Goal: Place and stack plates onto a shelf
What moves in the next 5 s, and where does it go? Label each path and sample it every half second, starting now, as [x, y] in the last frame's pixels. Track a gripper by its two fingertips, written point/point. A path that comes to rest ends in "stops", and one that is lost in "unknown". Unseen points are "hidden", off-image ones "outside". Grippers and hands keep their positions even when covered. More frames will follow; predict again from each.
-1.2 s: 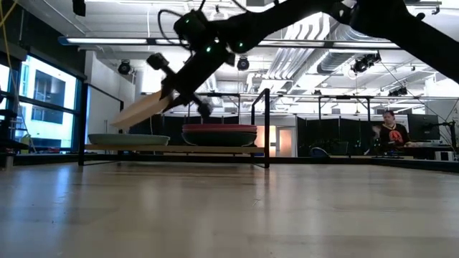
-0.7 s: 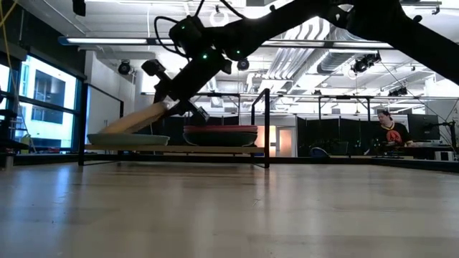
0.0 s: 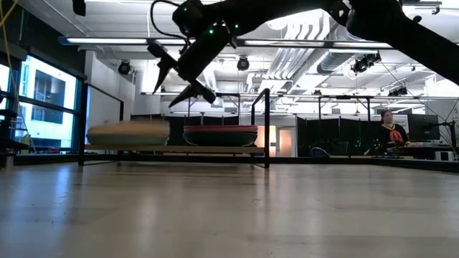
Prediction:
robot's left gripper: outside outside outside outside [154, 6]/[154, 5] [136, 25]/[136, 25] [134, 18]/[134, 18] stops
robot's right gripper: [153, 95]/[167, 107] [176, 80]/[188, 89] [223, 70]/[230, 78] [264, 7]/[267, 28] outside outside outside outside outside outside outside

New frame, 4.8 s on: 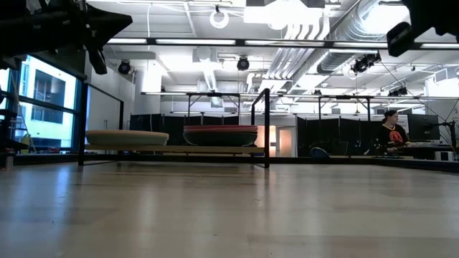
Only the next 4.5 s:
robot's left gripper: [134, 21]/[134, 21] [134, 21]/[134, 21] [134, 21]/[134, 21] [134, 21]/[134, 21] [135, 43]/[135, 43] [122, 56]/[122, 56] [123, 63]/[123, 63] stops
robot's right gripper: outside [384, 14]/[384, 14] [381, 27]/[381, 27] [377, 52]/[377, 52] [383, 47]/[383, 47] stops

